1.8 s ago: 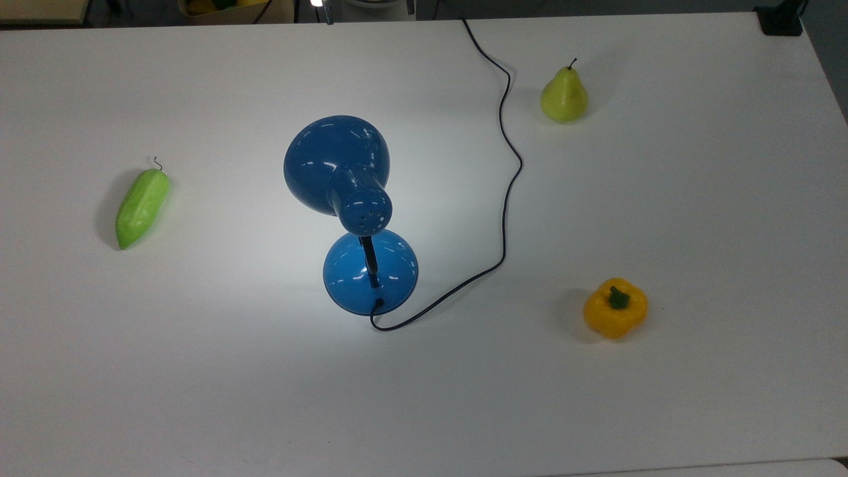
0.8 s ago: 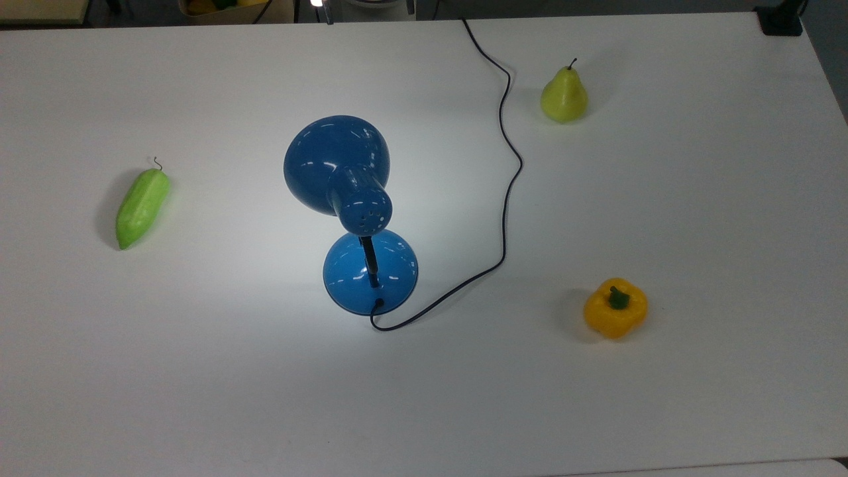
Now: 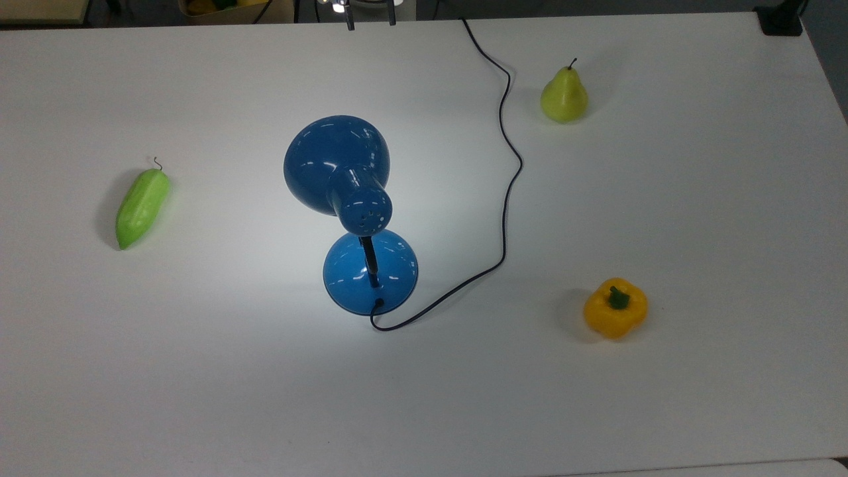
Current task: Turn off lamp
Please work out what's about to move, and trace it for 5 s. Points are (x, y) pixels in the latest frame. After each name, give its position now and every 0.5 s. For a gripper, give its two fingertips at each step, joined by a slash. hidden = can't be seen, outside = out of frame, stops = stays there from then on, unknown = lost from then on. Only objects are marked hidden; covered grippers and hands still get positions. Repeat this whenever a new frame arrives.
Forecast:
robot gripper: (351, 29)/(392, 24) (370, 28)/(376, 28) (370, 29)/(376, 29) (367, 32)/(374, 31) (363, 55)/(370, 54) (355, 104)/(363, 103) (352, 151)/(358, 150) (355, 175)/(362, 173) (357, 191)/(364, 190) (359, 208)/(365, 207) (360, 223)/(366, 222)

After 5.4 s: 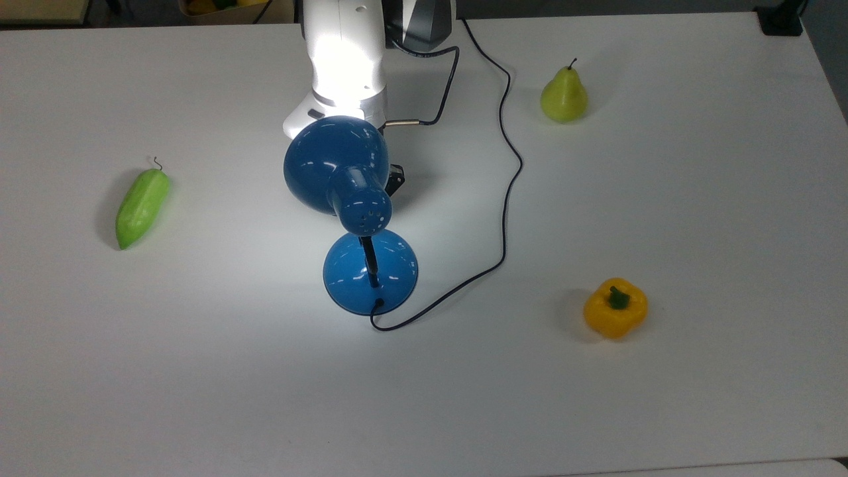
robot gripper: (360, 233)/(367, 232) (360, 239)/(367, 238) (360, 243)/(367, 242) (360, 244)/(367, 242) (360, 243)/(367, 242) (357, 232)/(365, 230) (350, 177)/(370, 174) (342, 87)/(384, 82) outside outside (327, 17)/(408, 12)

